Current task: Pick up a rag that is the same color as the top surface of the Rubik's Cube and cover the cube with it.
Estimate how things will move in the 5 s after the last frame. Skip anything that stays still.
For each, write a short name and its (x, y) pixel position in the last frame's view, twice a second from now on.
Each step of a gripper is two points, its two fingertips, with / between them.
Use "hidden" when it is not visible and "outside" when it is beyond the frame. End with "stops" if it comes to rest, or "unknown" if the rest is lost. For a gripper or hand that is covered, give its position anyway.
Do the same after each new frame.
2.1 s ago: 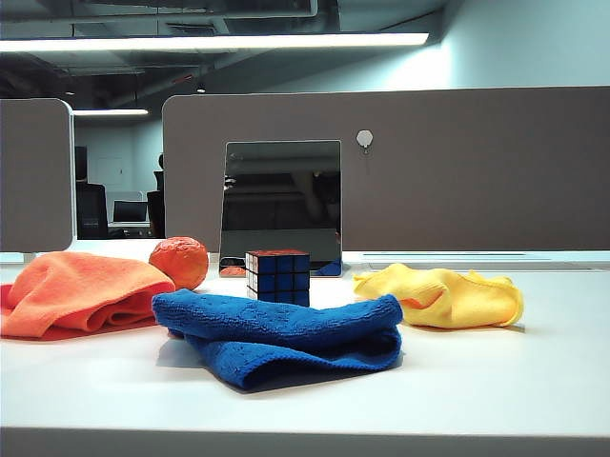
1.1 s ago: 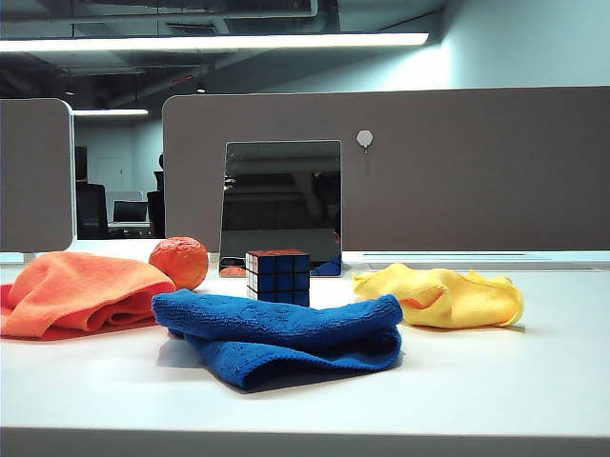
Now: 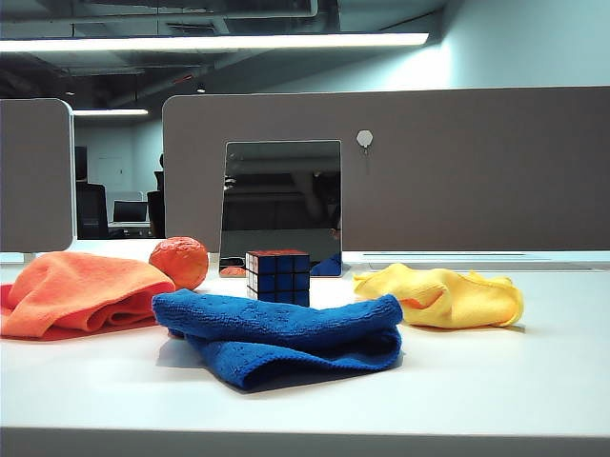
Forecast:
robot's left gripper: outside outside outside outside outside outside outside outside/(20, 132) (9, 237)/(68, 223) (17, 253)/(80, 242) (14, 287)/(74, 279)
robot's right gripper: outside outside outside outside outside outside outside outside outside outside (475, 3)/(475, 3)

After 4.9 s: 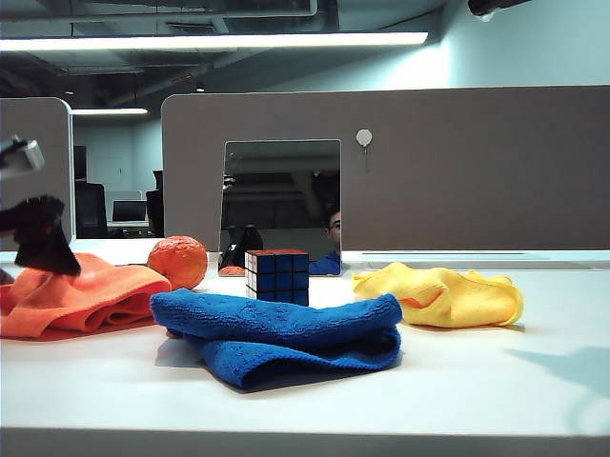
orange rag: (81, 297) (90, 284) (167, 214) (216, 164) (246, 158) (276, 153) (262, 230) (259, 264) (277, 246) (277, 256) (278, 259)
wrinkled orange fruit: (178, 265) (178, 265) (204, 263) (221, 262) (216, 263) (210, 264) (214, 264) (216, 264) (224, 264) stops
Rubik's Cube: (277, 279) (277, 279) (277, 279) (277, 279) (277, 279) (277, 279) (277, 279) (280, 279) (299, 281) stops
robot's left gripper: (12, 281)/(77, 273) (65, 268)/(69, 267) (138, 197)/(140, 195) (198, 89)/(200, 87) (237, 28)/(238, 26) (254, 93)/(256, 91) (248, 202)/(250, 201) (233, 257)/(235, 256) (273, 212)/(275, 210) (251, 249)/(276, 238) (241, 243)/(293, 214)
robot's right gripper: (475, 3)/(475, 3) (475, 3)/(475, 3) (475, 4)/(475, 4) (475, 4)/(475, 4) (474, 8)/(474, 8) (472, 16)/(472, 16) (471, 22)/(471, 22) stops

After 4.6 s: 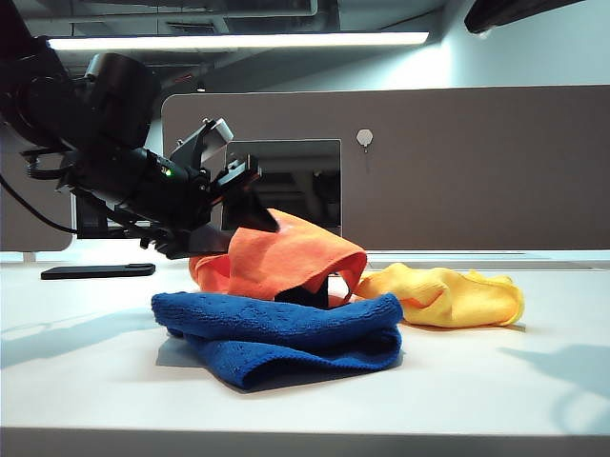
robot's left gripper: (246, 252)/(281, 236) (243, 217)/(293, 184) (204, 133)/(254, 103) (128, 103)/(137, 101) (8, 17)/(11, 16) outside outside outside outside outside outside
robot's right gripper: (471, 23)/(471, 23) (471, 22)/(471, 22) (468, 14)/(468, 14) outside outside outside outside outside outside outside outside

